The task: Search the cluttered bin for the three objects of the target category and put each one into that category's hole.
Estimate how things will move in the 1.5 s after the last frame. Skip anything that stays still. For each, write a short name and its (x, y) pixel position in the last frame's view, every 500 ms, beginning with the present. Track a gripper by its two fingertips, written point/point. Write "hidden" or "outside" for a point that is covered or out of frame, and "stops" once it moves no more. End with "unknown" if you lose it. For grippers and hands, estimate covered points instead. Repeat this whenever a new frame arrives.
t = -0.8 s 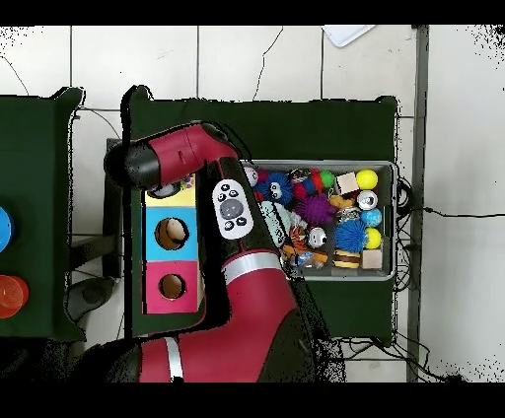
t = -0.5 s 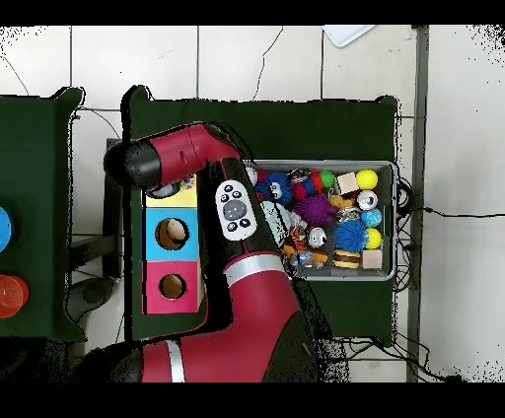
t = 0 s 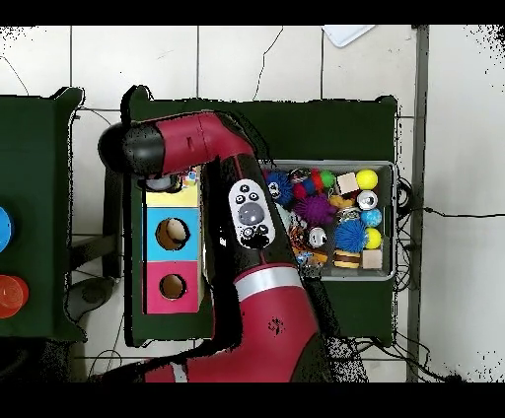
gripper: (172, 169)/(172, 169) (188, 148)/(188, 148) (229, 137)/(229, 137) (252, 138)/(252, 138)

